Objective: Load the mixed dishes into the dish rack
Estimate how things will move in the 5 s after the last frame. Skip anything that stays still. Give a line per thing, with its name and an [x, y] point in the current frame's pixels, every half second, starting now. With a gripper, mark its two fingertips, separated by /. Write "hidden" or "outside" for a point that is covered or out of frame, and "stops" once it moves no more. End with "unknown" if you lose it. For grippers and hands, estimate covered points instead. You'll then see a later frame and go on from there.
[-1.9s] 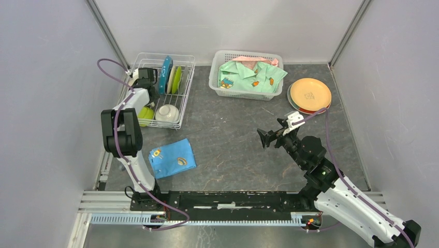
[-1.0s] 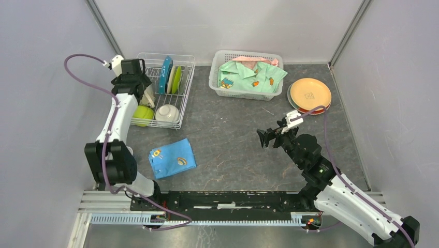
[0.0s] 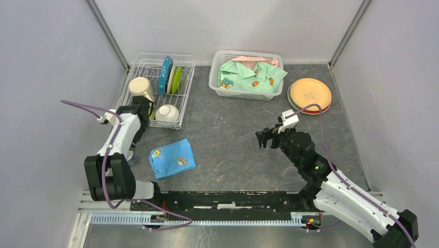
gray-blue mug: [127, 153] [128, 154] [130, 155] hidden [158, 110] [210, 117] [219, 129] [223, 133] [225, 136] [228, 136] [230, 134]
left gripper: [134, 127]/[145, 129] [132, 140]/[140, 142] [130, 145]/[136, 147] [131, 123]/[137, 126] [155, 106]/[154, 111] [209, 111]/[208, 113] [222, 124]/[220, 127] [228, 129]/[225, 132] [229, 117]/[227, 120] [215, 110]/[219, 118] [202, 113]/[209, 125]
right gripper: [256, 132]/[261, 148] [255, 133]/[260, 148] [254, 134]/[259, 149] [251, 132]/[258, 149] [242, 129]/[252, 145] [234, 128]/[246, 144] [231, 125]/[229, 141] [229, 127]/[222, 140] [228, 129]/[222, 140] [228, 128]/[224, 135] [228, 124]/[226, 128]

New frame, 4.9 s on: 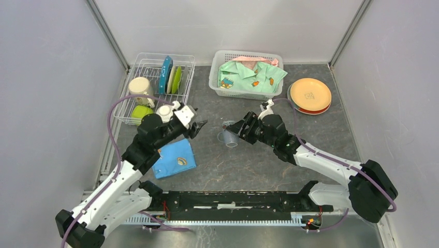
gray-blue mug: [230, 135] [229, 129] [230, 125] [231, 124] [232, 126] [226, 119] [199, 95] [207, 81] stops
left gripper: [198, 110]/[207, 122] [216, 125]/[219, 138] [224, 124]/[231, 133] [227, 124]/[234, 131] [229, 125]/[235, 131] [220, 113]/[227, 121] [198, 99]/[205, 101] [193, 78]/[196, 90] [199, 58]/[201, 71] [204, 51]/[206, 63] [205, 55]/[207, 66]
right gripper: [228, 125]/[226, 129] [228, 120]/[227, 123] [230, 117]/[229, 120] [231, 117]/[231, 120] [232, 119]/[236, 130] [237, 123]/[239, 138] [235, 127]/[243, 138] [234, 112]/[241, 123] [240, 112]/[247, 125] [244, 115]/[250, 129] [246, 116]/[252, 131]

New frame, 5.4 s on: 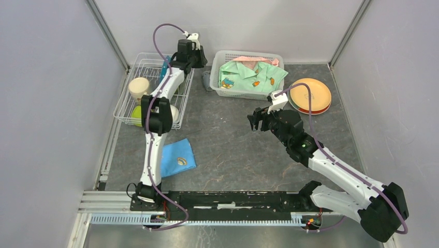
gray-blue mug: [207, 81] [207, 81] [207, 81] [208, 84] [211, 94] [213, 104] [220, 114] [220, 114] hidden hidden [221, 115]
left gripper: [204, 56]/[206, 64] [203, 61]/[208, 66] [203, 67]/[209, 69] [205, 76]/[210, 76] [205, 86]/[212, 85] [207, 98]/[214, 97] [208, 109]/[215, 107] [206, 94]/[210, 103] [196, 97]/[201, 108] [189, 100]/[195, 112] [188, 101]/[195, 112]
right gripper: [248, 116]/[252, 131] [249, 115]/[254, 130] [251, 114]/[256, 130] [253, 115]/[258, 131] [255, 117]/[260, 134] [256, 124]/[261, 140] [254, 127]/[259, 143] [241, 129]/[244, 141] [220, 120]/[235, 124] [208, 116]/[229, 114] [215, 119]/[230, 116]

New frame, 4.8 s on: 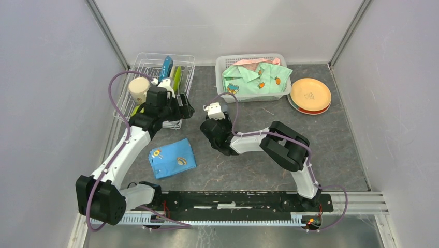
gray-blue mug: [221, 115] [220, 114] [220, 114] [220, 114] [220, 114] [220, 113] [220, 112] [220, 113] [220, 116] [217, 123] [218, 123]
right gripper: [209, 116]/[228, 114] [222, 123]/[233, 120] [233, 124]/[237, 136] [222, 115]/[229, 126] [218, 115]/[226, 124] [219, 119]/[227, 128] [219, 122]/[227, 131] [216, 123]/[225, 132] [215, 130]/[224, 138] [214, 134]/[223, 141] [219, 119]/[227, 127]

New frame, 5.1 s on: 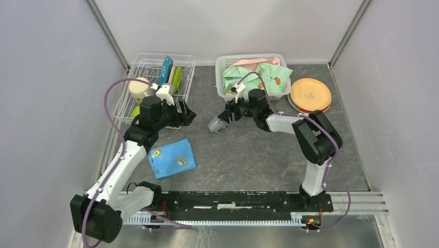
gray-blue mug: [218, 123] [218, 123] [219, 124] [219, 118] [220, 114] [219, 109] [218, 109] [209, 105] [194, 94] hidden hidden
left gripper: [188, 105]/[196, 115] [188, 103]/[197, 113] [190, 103]/[202, 114] [195, 102]/[208, 111] [206, 106]/[214, 111] [217, 108]/[218, 112] [215, 108]/[217, 111] [208, 102]/[209, 106] [191, 89]/[192, 95] [180, 88]/[183, 93] [175, 92]/[180, 95]
right gripper: [220, 115]/[228, 123] [218, 121]/[228, 126] [220, 125]/[222, 127] [222, 118]/[223, 121] [224, 114]/[225, 116] [223, 110]/[223, 112] [224, 111]/[225, 114] [229, 117]/[230, 121] [233, 122]/[233, 127] [237, 121]/[235, 131] [240, 123]/[233, 134]

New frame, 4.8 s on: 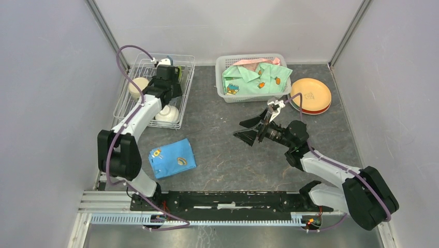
left gripper: [176, 90]/[180, 93] [175, 97]/[180, 99] [176, 98]/[181, 100] [176, 98]/[181, 100] [176, 98]/[181, 100] [176, 98]/[181, 100] [176, 98]/[181, 100] [175, 97]/[181, 99] [173, 91]/[183, 92] [176, 71]/[185, 84] [180, 82]/[191, 92]
right gripper: [239, 123]/[233, 134] [241, 123]/[234, 135] [241, 122]/[235, 134] [242, 122]/[235, 134] [243, 122]/[236, 134] [244, 123]/[236, 134] [245, 123]/[237, 134] [246, 123]/[237, 134] [246, 122]/[239, 134] [251, 114]/[257, 129] [270, 94]/[270, 113]

